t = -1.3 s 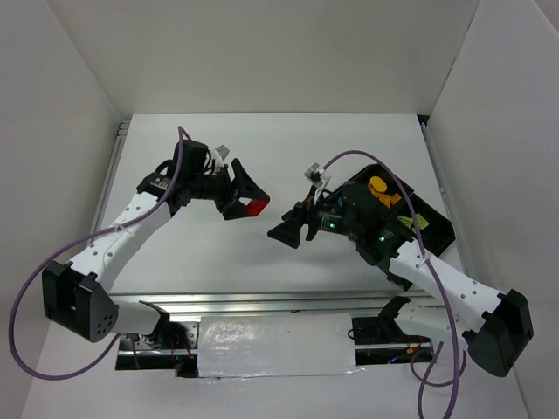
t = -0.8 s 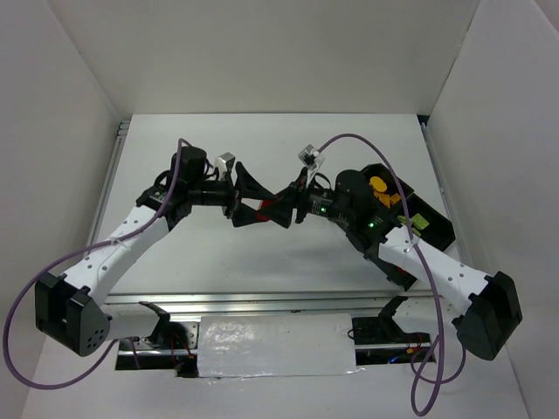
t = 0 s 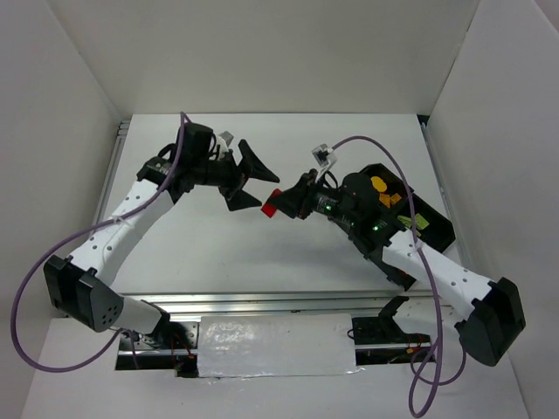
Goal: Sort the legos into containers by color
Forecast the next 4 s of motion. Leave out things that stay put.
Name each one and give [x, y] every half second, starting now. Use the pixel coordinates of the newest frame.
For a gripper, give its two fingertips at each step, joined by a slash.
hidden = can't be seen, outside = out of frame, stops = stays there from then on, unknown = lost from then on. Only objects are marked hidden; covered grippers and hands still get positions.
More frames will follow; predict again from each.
red lego brick: [272, 203] [377, 222] [393, 242] [382, 241] stops
robot's left gripper: [260, 202]/[277, 179] [206, 198]/[233, 183] [188, 198]/[219, 189] [160, 175]/[195, 167] [94, 198]/[131, 179] [89, 207]/[127, 186] [78, 213]/[114, 189] [84, 212]/[120, 189] [92, 209]/[129, 188]
robot's right gripper: [269, 199]/[273, 197] [386, 214]/[393, 220] [396, 222]/[416, 244] [408, 179]/[436, 201] [462, 236]/[499, 246] [460, 236]/[499, 248] [458, 235]/[497, 247] [458, 237]/[497, 250] [450, 231]/[488, 244]

